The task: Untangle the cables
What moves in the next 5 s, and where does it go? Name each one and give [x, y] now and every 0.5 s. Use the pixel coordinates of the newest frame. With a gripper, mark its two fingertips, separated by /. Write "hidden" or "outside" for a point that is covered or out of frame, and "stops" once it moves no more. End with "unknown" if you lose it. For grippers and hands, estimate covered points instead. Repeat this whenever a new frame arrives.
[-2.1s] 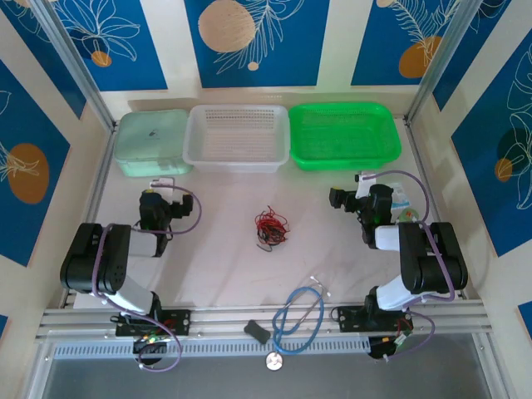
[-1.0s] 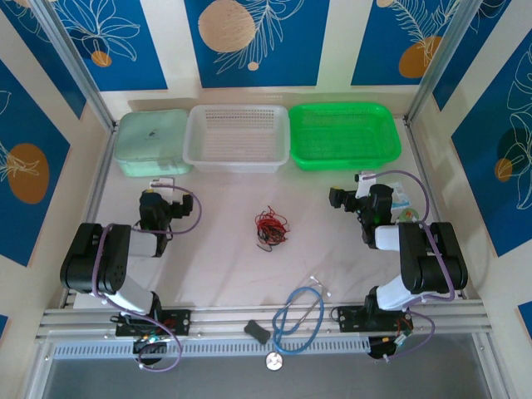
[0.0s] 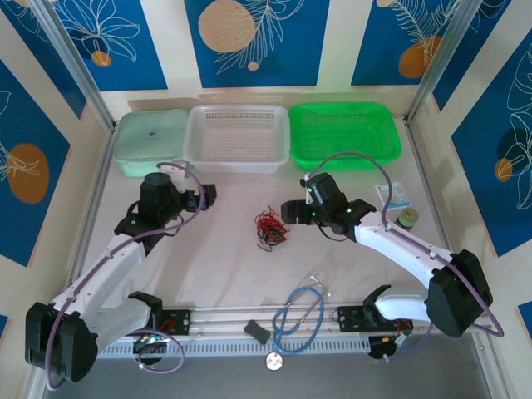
black cable: [269, 234] [268, 234] [268, 235] [268, 235] [268, 239] [268, 243] [269, 246] [272, 244] [273, 241] [268, 241] [262, 238]
red cables: [272, 226] [272, 228] [272, 231] [272, 233] [272, 234] [273, 236] [274, 237] [277, 234] [279, 232] [275, 232] [270, 231]
robot's left gripper: [184, 183]/[211, 186] [238, 220]/[261, 224] [253, 226]/[272, 228] [265, 233]/[266, 233] [264, 240]/[265, 241] [254, 233]/[260, 238] [243, 231]/[257, 239] [253, 247]/[267, 254] [255, 243]/[271, 250] [265, 239]/[267, 240] [249, 217]/[249, 217]
robot's right gripper: [287, 211]/[309, 209] [281, 226]/[298, 232] [284, 223]/[300, 232] [278, 225]/[293, 234] [278, 230]/[290, 238] [281, 233]/[281, 233] [285, 225]/[285, 225] [286, 222]/[286, 222] [287, 222]/[287, 222] [291, 226]/[291, 227] [292, 227]/[297, 229]

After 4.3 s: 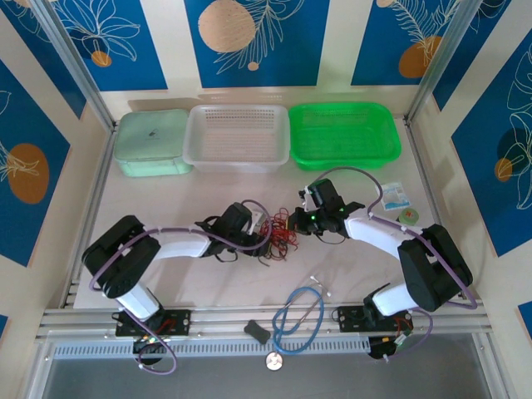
black cable: [270, 242] [264, 239] [258, 236] [252, 233] [247, 234] [259, 233] [266, 234] [267, 232] [260, 226] [250, 225] [251, 227]
red cables: [278, 233] [272, 232] [266, 231] [260, 229] [254, 227] [267, 226] [275, 226] [277, 226] [274, 225] [271, 226] [275, 228]
black cable: [276, 236] [270, 234] [265, 233] [259, 231] [253, 230] [265, 230] [273, 229] [275, 229] [273, 226] [275, 227] [281, 228]
robot's left gripper: [258, 243]/[268, 247] [258, 226]/[259, 226] [237, 218]/[237, 218] [235, 226]/[236, 226] [232, 235]/[233, 236] [225, 229]/[234, 235] [238, 236]/[255, 245] [249, 239]/[263, 247] [246, 223]/[246, 224] [221, 217]/[222, 217] [200, 220]/[206, 222]
robot's right gripper: [289, 226]/[289, 226] [294, 228]/[294, 228] [279, 227]/[297, 231] [256, 220]/[273, 233] [261, 224]/[261, 224] [285, 222]/[286, 222] [295, 224]/[295, 224] [293, 226]/[293, 226] [295, 230]/[295, 230] [298, 231]/[298, 231] [311, 236]/[311, 236]

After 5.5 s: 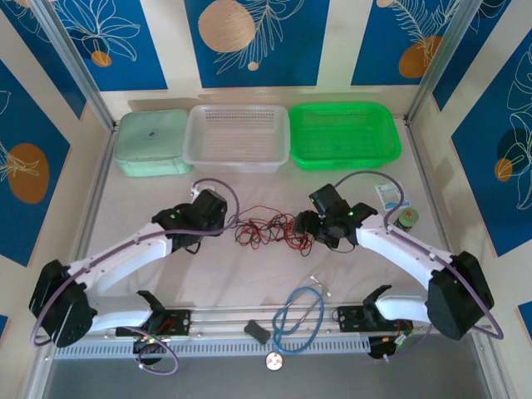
black cable: [254, 230] [254, 231] [244, 228] [220, 223] [218, 229] [218, 229] [218, 229] [218, 229] [218, 230] [215, 230] [212, 229]
red cables: [280, 230] [281, 231] [282, 230] [279, 229] [284, 235] [286, 238] [287, 239] [288, 239] [284, 238] [281, 235] [282, 233]
black cable: [288, 230] [289, 231] [294, 231] [303, 230] [305, 234] [305, 238] [306, 238] [306, 239] [304, 237] [301, 230] [292, 226]
robot's left gripper: [192, 215]/[215, 218] [223, 222]/[246, 226] [232, 224]/[239, 225] [201, 220]/[205, 220] [182, 216]/[201, 217] [204, 208]/[228, 212] [260, 219]/[282, 228] [266, 223]/[286, 234] [269, 227]/[271, 228] [236, 221]/[237, 221] [225, 222]/[226, 222]
robot's right gripper: [300, 228]/[322, 237] [296, 225]/[317, 235] [310, 234]/[310, 234] [326, 231]/[326, 231] [320, 234]/[322, 235] [303, 225]/[324, 232] [308, 228]/[330, 239] [307, 233]/[325, 244] [316, 240]/[322, 244] [325, 236]/[326, 236] [335, 231]/[342, 235]

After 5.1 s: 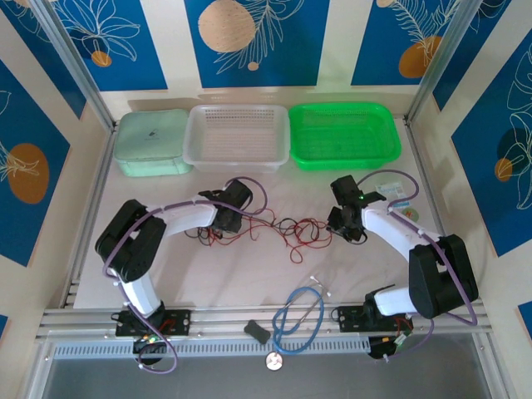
black cable: [211, 229] [210, 227] [210, 227] [210, 227] [210, 226] [208, 220] [211, 218] [218, 221] [218, 221] [218, 221] [216, 209]
robot's left gripper: [225, 221]/[225, 222] [224, 191]/[241, 197] [178, 211]/[198, 211] [182, 226]/[196, 221] [191, 224]/[200, 220] [185, 222]/[193, 218] [165, 227]/[175, 222] [160, 210]/[177, 203] [191, 216]/[205, 213] [196, 211]/[206, 209] [202, 200]/[202, 200]
robot's right gripper: [335, 230]/[344, 233] [326, 221]/[338, 226] [270, 221]/[289, 224] [217, 226]/[234, 224] [217, 230]/[224, 229] [244, 223]/[244, 223] [264, 219]/[264, 219] [249, 221]/[258, 220] [253, 216]/[264, 216] stops

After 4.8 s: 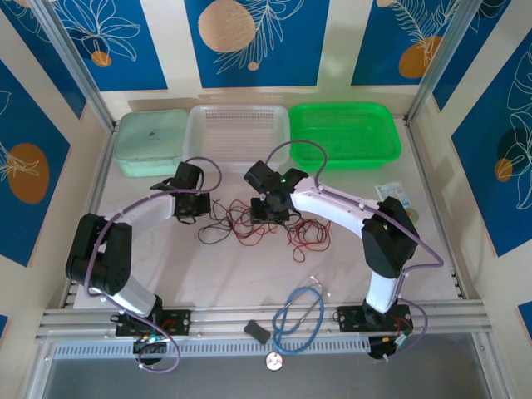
black cable: [218, 221] [214, 191] [209, 194] [211, 201] [219, 200] [222, 194] [220, 182] [220, 172] [220, 168] [153, 171] [147, 163]
red cables: [285, 230] [280, 228] [277, 227] [277, 227] [271, 222] [269, 221] [274, 222] [285, 224] [304, 226] [310, 226] [312, 227]
black cable: [293, 225] [286, 223] [281, 220] [280, 219] [277, 218] [278, 219] [287, 223] [300, 226] [316, 226] [321, 226] [322, 227]
robot's left gripper: [203, 209]/[203, 209] [193, 168]/[193, 168] [189, 178]/[189, 178] [190, 179]/[190, 179] [177, 169]/[177, 169] [164, 150]/[164, 150] [141, 124]/[142, 124] [140, 115]/[140, 115] [129, 110]/[129, 110] [100, 102]/[100, 102] [113, 97]/[114, 97]
robot's right gripper: [258, 220]/[268, 220] [234, 221]/[246, 221] [209, 204]/[224, 209] [212, 193]/[221, 201] [237, 205]/[237, 206] [265, 217]/[266, 218] [282, 222]/[284, 224] [306, 223]/[306, 223] [334, 230]/[334, 230] [339, 230]/[339, 230] [332, 228]/[339, 232]

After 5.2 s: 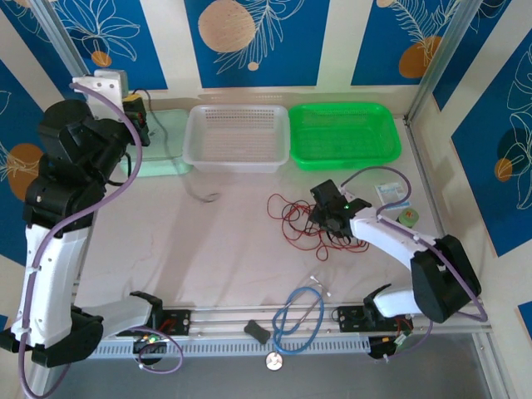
black cable: [172, 156] [187, 145] [198, 147] [219, 136] [228, 140] [259, 128] [305, 102] [330, 124] [335, 136] stops
robot's left gripper: [136, 96]/[136, 96] [149, 77]/[149, 77] [180, 87]/[180, 87] [179, 87]/[179, 87] [176, 91]/[176, 91] [161, 121]/[183, 126] [171, 170]/[200, 173] [170, 178]/[199, 180] [171, 179]/[199, 181] [181, 188]/[206, 188] [226, 211]/[247, 213]
robot's right gripper: [319, 216]/[335, 224] [312, 206]/[336, 215] [248, 189]/[270, 173] [211, 146]/[233, 133] [233, 135]/[234, 135] [274, 105]/[275, 105] [328, 78]/[329, 78] [348, 113]/[349, 113] [351, 134]/[357, 135] [345, 145]/[365, 149] [341, 144]/[359, 149]

